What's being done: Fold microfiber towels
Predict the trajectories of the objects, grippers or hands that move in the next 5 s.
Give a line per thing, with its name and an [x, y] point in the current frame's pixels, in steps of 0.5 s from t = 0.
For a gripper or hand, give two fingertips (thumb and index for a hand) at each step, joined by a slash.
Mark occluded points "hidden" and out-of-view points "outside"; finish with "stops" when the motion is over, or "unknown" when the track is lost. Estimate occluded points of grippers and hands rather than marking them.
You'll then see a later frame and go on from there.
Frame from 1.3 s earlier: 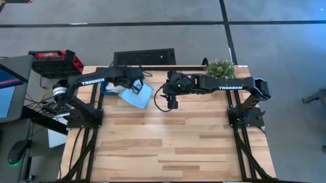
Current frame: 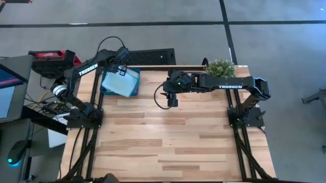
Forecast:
robot's left gripper: [110, 68]/[111, 68] [112, 71]/[115, 73] [122, 72]/[122, 72] [123, 79]/[123, 79] [123, 86]/[123, 86] [117, 87]/[117, 87] [123, 91]/[123, 91] [126, 94]/[126, 94] stops
robot's right gripper: [161, 93]/[161, 85] [163, 89]/[163, 82] [187, 78]/[187, 77] [205, 89]/[205, 88] [217, 94]/[217, 93] [222, 93]/[222, 93] [215, 98]/[215, 97] [209, 102]/[209, 102] [204, 108]/[204, 108] [204, 107]/[204, 106] [204, 106]/[204, 105]

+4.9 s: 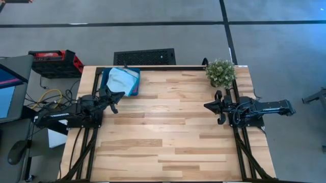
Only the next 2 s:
human hand: outside outside [1, 151]/[8, 145] [5, 150]/[14, 145] [10, 149]/[20, 145]

